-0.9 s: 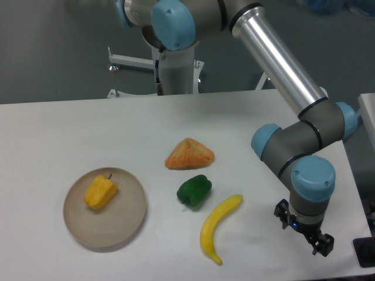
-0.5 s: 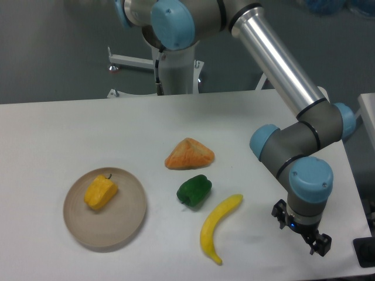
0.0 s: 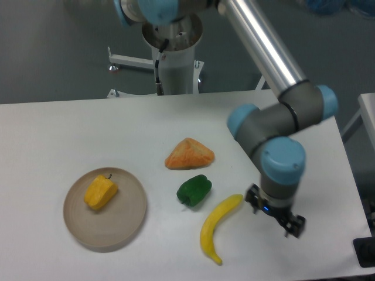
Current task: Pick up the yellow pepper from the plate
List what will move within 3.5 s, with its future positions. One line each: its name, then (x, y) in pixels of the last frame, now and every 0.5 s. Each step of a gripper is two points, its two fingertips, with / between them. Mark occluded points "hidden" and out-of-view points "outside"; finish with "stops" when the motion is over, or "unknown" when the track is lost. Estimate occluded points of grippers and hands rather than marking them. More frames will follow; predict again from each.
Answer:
gripper: (291, 236)/(261, 214) (216, 196)/(188, 178) (149, 185)/(121, 170) (123, 187)/(96, 172) (114, 189)/(88, 173) (112, 191)/(87, 175) (104, 188)/(95, 181) (106, 190)/(97, 183)

